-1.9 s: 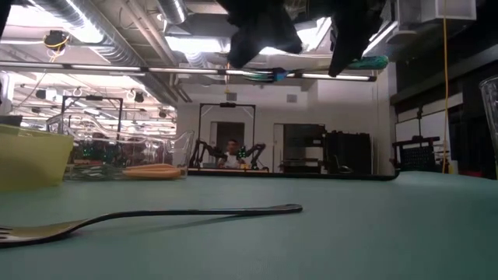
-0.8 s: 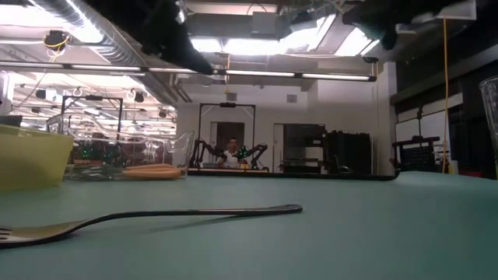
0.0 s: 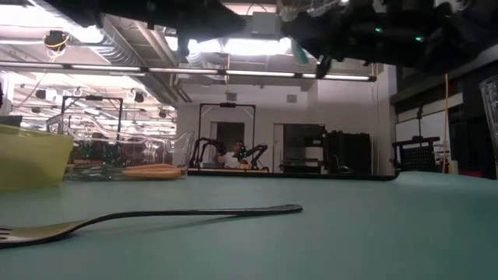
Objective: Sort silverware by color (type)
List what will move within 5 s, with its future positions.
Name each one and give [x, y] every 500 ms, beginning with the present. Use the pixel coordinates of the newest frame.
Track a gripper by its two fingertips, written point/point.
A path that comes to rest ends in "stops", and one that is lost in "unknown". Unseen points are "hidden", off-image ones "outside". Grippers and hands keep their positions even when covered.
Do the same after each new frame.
iridescent blue-green fork: [293, 29] [276, 19] [265, 14] [264, 17] [263, 21] [262, 23] [260, 25] [199, 43] [98, 72] [32, 96] [25, 112]
robot's left gripper: [244, 27]/[245, 24] [249, 2]/outside outside outside outside outside outside outside [78, 38]/[78, 38] outside outside
robot's right gripper: [282, 30]/[282, 30] [253, 5]/[253, 5] [253, 3]/[253, 3] [251, 13]/[251, 13] [251, 15]/[250, 15] [250, 16]/[250, 16] [250, 18]/[249, 23] [265, 18]/[262, 29] [270, 25]/[266, 36] [270, 29]/[267, 39] [270, 29]/[267, 40]

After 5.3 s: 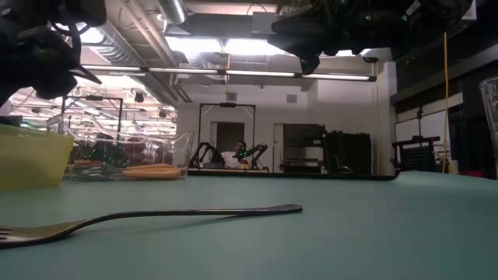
robot's left gripper: outside outside outside outside outside [86, 65]/[93, 59] [172, 22]/[174, 12] [191, 33]/[193, 20] [193, 68]/[195, 59] [154, 187]/[155, 185] [140, 192]/[140, 191]
robot's right gripper: [270, 29]/[267, 40] [270, 29]/[267, 40] [270, 29]/[267, 40] [270, 29]/[267, 40] [270, 29]/[267, 40] [272, 39]/[269, 49] [274, 45]/[270, 55] [282, 18]/[276, 32] outside outside outside

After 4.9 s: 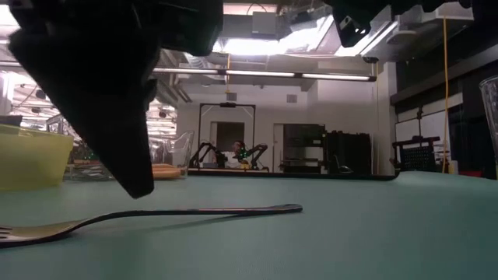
silver fork: [136, 220] [136, 220] [136, 220] [162, 207] [250, 110] [324, 51] [345, 50] [349, 48] [347, 38] [346, 26] hidden
robot's left gripper: [145, 193]/[145, 191] [135, 204]/[133, 204] [121, 231]/[119, 233] [134, 226]/[133, 226] [257, 110]/[257, 110] [316, 45]/[316, 46] [323, 63]/[323, 64] [331, 58]/[331, 58] [332, 55]/[331, 59] [334, 15]/[334, 18] outside
robot's right gripper: outside outside outside outside outside [356, 6]/[357, 39] [369, 17]/[369, 50] [369, 41]/[369, 45] [360, 43]/[360, 43] [362, 29]/[362, 29] [369, 6]/[369, 6]

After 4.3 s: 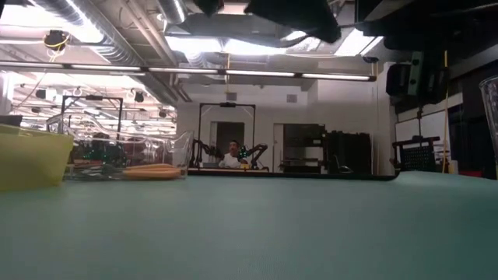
robot's left gripper: [335, 33]/[334, 37] [333, 10]/[333, 13] outside outside outside outside outside outside stops
robot's right gripper: [363, 30]/[363, 30] [363, 27]/[363, 27] outside outside outside outside outside outside outside outside outside

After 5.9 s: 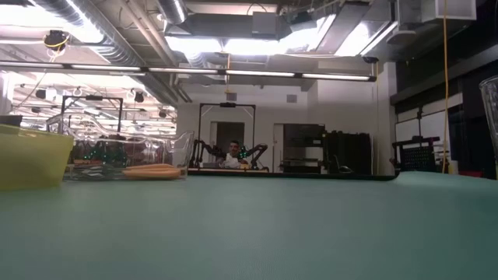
robot's left gripper: outside outside outside outside outside outside outside [103, 10]/[102, 7] [115, 11]/[113, 8] [127, 34]/[125, 31] [132, 51]/[131, 48]
robot's right gripper: outside outside outside/[407, 11] outside outside outside outside outside outside stops

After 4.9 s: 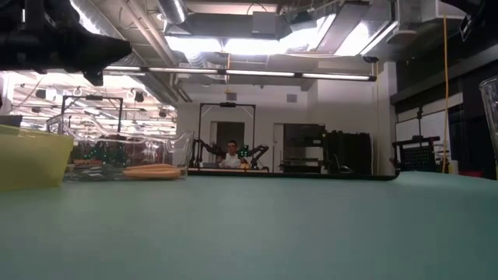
robot's left gripper: [132, 48]/[130, 45] [133, 68]/[131, 66] stops
robot's right gripper: outside [431, 12]/[425, 26] [412, 35]/[407, 47] [404, 49]/[397, 60] [403, 47]/[396, 54] [398, 67]/[392, 71] [387, 77]/[385, 80] [387, 83]/[383, 87] stops

